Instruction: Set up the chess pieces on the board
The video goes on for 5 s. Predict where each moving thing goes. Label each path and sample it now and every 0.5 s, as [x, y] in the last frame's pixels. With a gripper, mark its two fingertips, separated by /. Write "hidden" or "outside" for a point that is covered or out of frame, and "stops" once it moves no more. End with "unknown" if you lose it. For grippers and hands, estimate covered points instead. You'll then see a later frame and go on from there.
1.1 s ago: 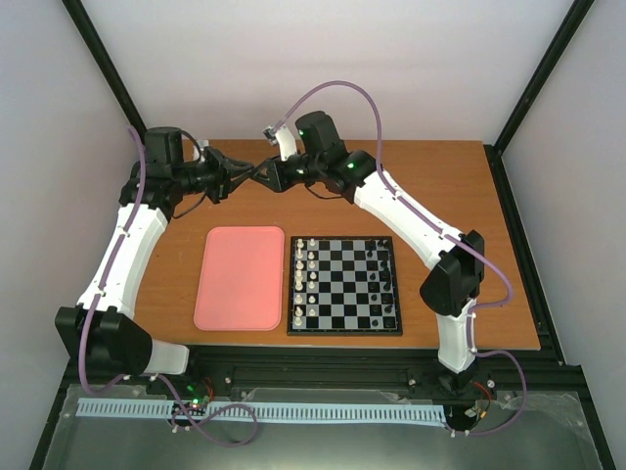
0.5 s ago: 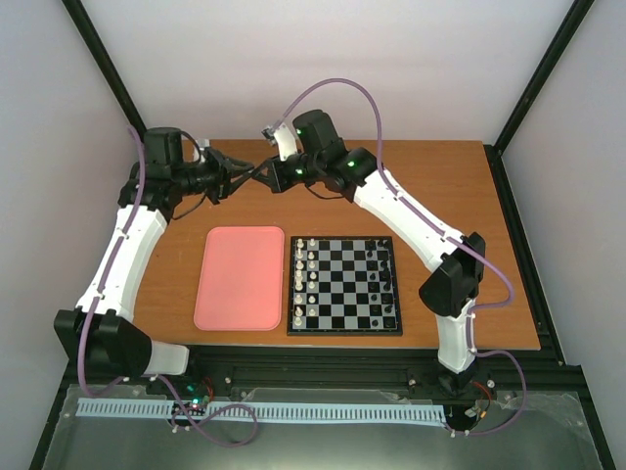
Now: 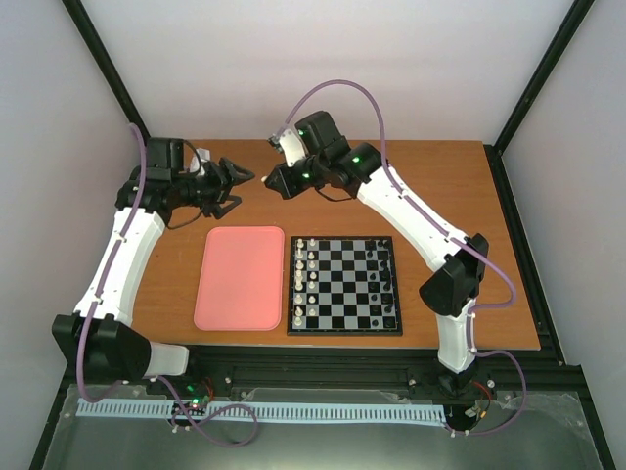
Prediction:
white chess pawn: [265, 179] [297, 245] [313, 290] [314, 308] hidden hidden hidden hidden hidden [314, 327] [314, 327]
robot's left gripper: [242, 199]/[254, 175] [222, 216]/[243, 200] [213, 230]/[237, 217] [208, 233]/[234, 221] [206, 234]/[232, 222] [204, 235]/[231, 224] stops
robot's right gripper: [268, 183]/[268, 183] [304, 229]/[304, 229] [319, 288]/[319, 288] [326, 315]/[326, 315] [320, 317]/[320, 317] [319, 322]/[319, 322] [315, 323]/[315, 323] [316, 324]/[316, 324] [316, 327]/[316, 327] [315, 329]/[318, 326] [308, 318]/[312, 315]

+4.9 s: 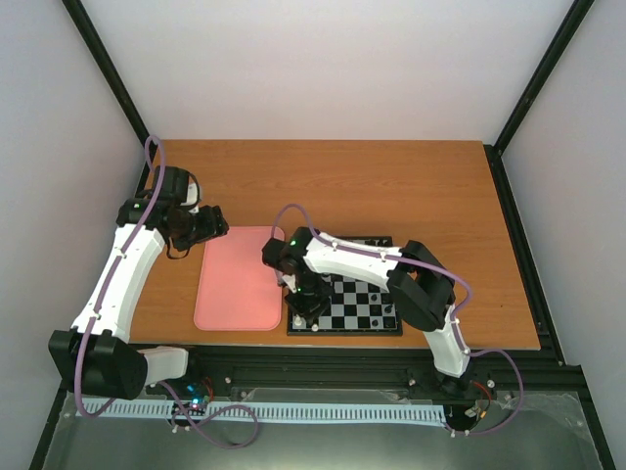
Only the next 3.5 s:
robot's left gripper: [202, 238]/[229, 227] [202, 238]/[229, 228] [202, 238]/[229, 228] [201, 239]/[228, 229] [201, 241]/[228, 230] [199, 241]/[229, 230] [195, 242]/[231, 230] [184, 240]/[221, 225]
robot's right gripper: [311, 321]/[314, 319] [321, 321]/[322, 319] [327, 332]/[327, 332] [316, 327]/[316, 327] [317, 326]/[317, 326] [315, 323]/[315, 323] [327, 316]/[334, 312] [347, 224]/[382, 220]

